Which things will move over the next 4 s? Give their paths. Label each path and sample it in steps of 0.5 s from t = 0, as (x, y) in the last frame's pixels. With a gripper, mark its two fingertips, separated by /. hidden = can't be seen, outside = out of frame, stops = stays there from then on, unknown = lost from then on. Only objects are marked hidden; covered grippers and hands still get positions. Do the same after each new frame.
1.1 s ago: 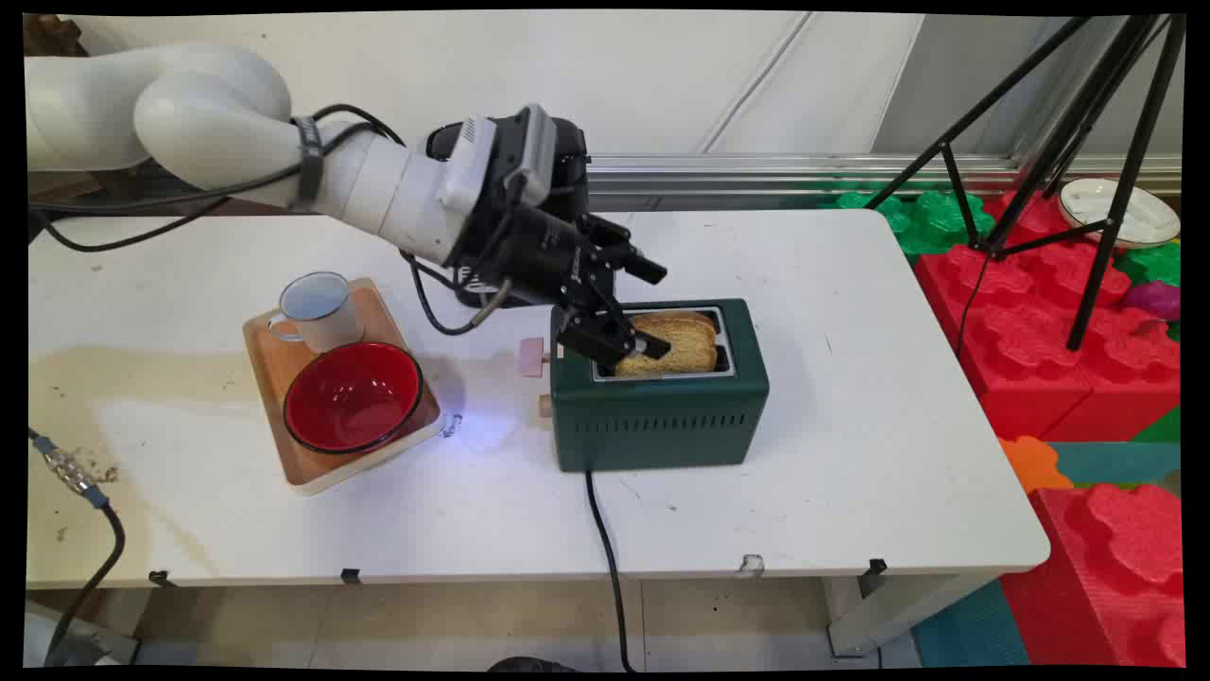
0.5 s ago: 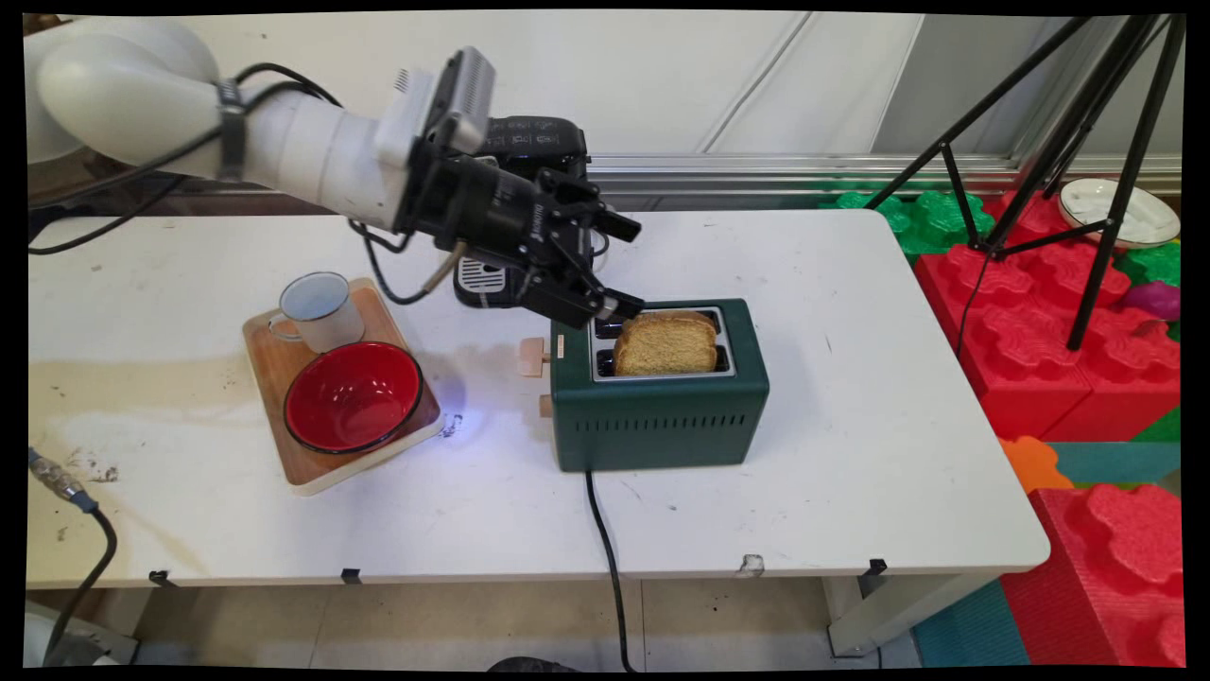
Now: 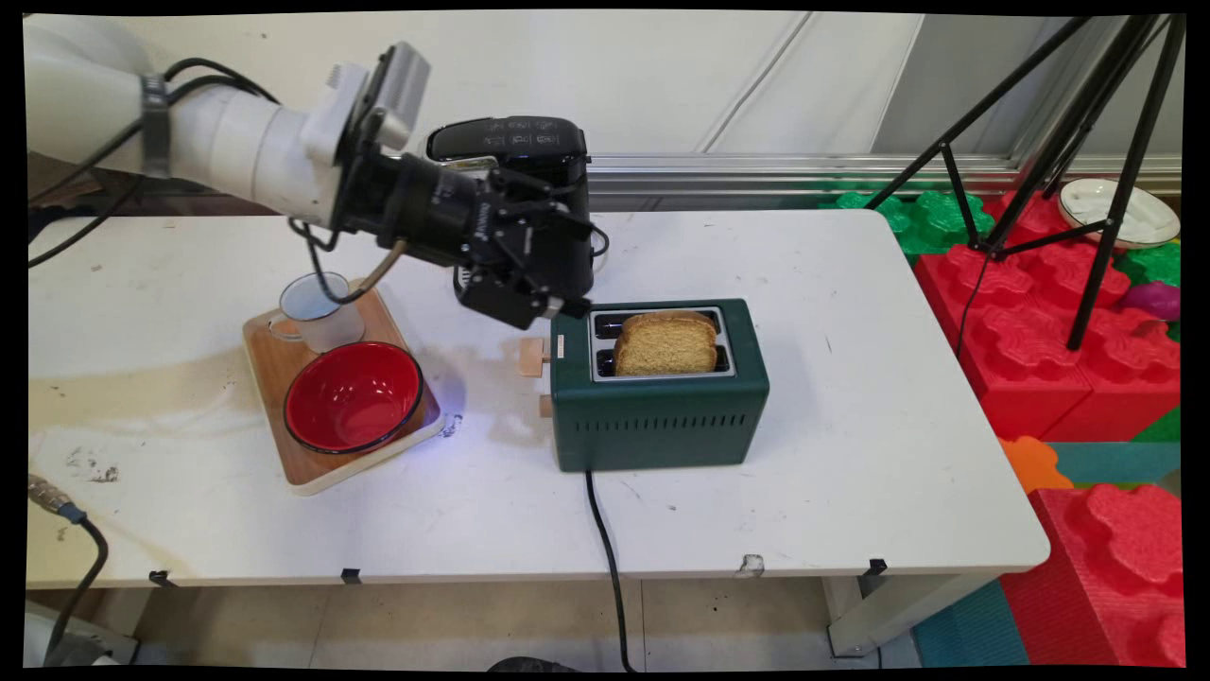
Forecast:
pink toaster lever: (533, 358) (533, 358) (533, 358) (533, 358) (533, 358) (533, 358) (533, 363) (534, 376) (535, 390)
slice of bread: (665, 356) (665, 356) (665, 356) (665, 356) (665, 356) (666, 356) (667, 359) (665, 372) (662, 384)
black robot gripper: (588, 308)/(584, 231) (530, 333)/(539, 253) (507, 340)/(518, 276) (513, 320)/(517, 311) (527, 333)/(531, 323) (539, 345)/(543, 336) (548, 356)/(552, 346) (544, 370)/(548, 360) (541, 384)/(544, 375)

